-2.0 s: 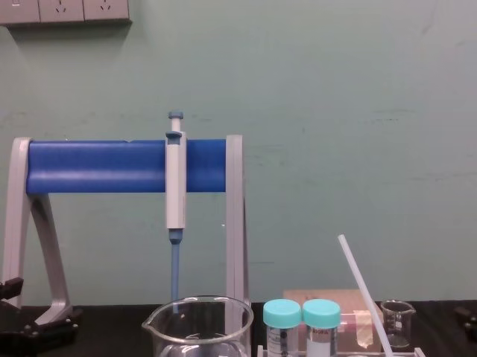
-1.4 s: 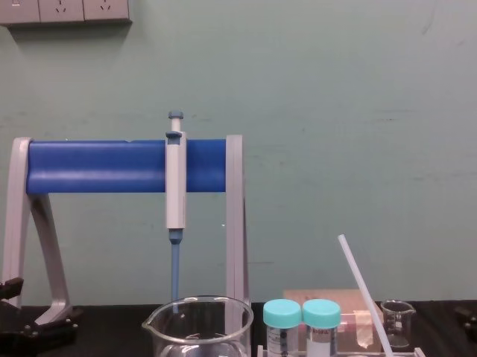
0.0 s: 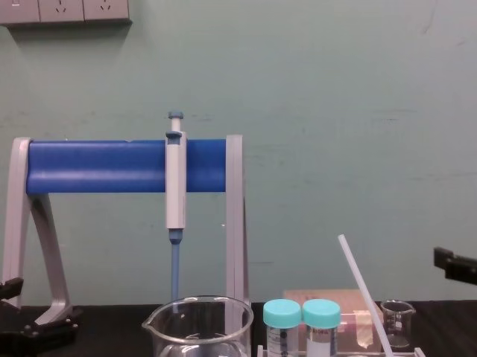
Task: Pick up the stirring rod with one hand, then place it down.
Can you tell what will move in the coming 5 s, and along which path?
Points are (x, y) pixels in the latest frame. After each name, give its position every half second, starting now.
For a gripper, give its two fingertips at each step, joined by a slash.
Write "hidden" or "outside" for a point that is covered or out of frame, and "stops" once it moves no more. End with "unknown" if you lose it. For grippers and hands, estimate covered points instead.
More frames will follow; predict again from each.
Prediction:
white stirring rod: (379, 327) (379, 327) (379, 327) (379, 327) (379, 327) (379, 327) (379, 327) (379, 327) (383, 327) (385, 326) (386, 320)
right gripper: (439, 257)/(476, 242) (390, 238)/(437, 220) (360, 247)/(405, 230) (334, 262)/(378, 244) (327, 273)/(371, 256) (327, 278)/(371, 260) (326, 279)/(370, 261) (332, 274)/(361, 263) (346, 271)/(354, 267) (347, 270)/(354, 266) (347, 264)/(354, 261)

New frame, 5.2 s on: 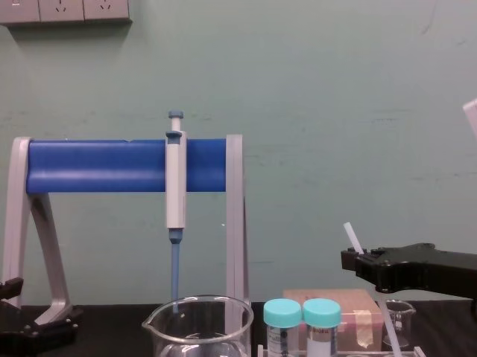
white stirring rod: (385, 316) (385, 310) (387, 297) (391, 274) (396, 238) (402, 193) (405, 186) (406, 192) (404, 190) (402, 186) (402, 184)
right gripper: (347, 260)/(353, 257) (348, 253)/(354, 250) (351, 239)/(357, 236) (357, 212)/(364, 209) (365, 174)/(372, 171) (374, 127)/(381, 125) (378, 121)/(386, 119) (378, 126)/(386, 124) (376, 124)/(384, 122) (375, 121)/(382, 119) (374, 118)/(382, 116)

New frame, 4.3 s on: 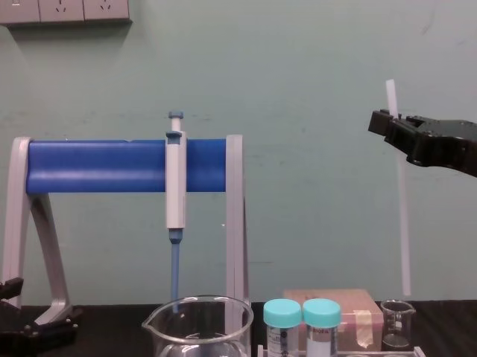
white stirring rod: (402, 187) (402, 185) (402, 182) (401, 181) (402, 182) (402, 185) (402, 201) (397, 231) (392, 253) (393, 266) (395, 280)
right gripper: (375, 122)/(382, 120) (375, 119)/(382, 117) (374, 116)/(382, 114) (374, 115)/(381, 112) (374, 115)/(381, 113) (374, 118)/(382, 115) (374, 133)/(381, 131) (368, 164)/(375, 161) (362, 187)/(370, 184) (361, 201)/(369, 198) (362, 216)/(370, 213)

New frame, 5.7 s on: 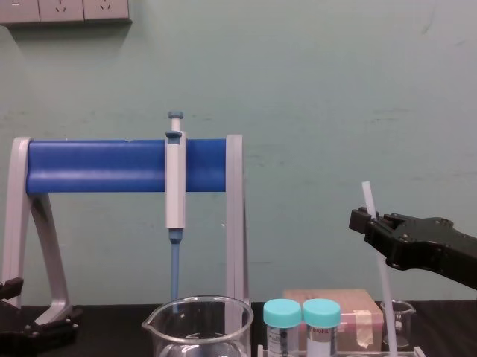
white stirring rod: (385, 285) (383, 287) (382, 298) (382, 308) (384, 313) (384, 315) (379, 327) stops
right gripper: (356, 221)/(362, 217) (354, 222)/(361, 219) (351, 235)/(358, 231) (350, 247)/(357, 243) (351, 253)/(359, 249) (345, 253)/(361, 246) (334, 255)/(368, 243) (335, 258)/(380, 243) (359, 266)/(408, 255) (383, 275)/(436, 267) (402, 281)/(458, 276)

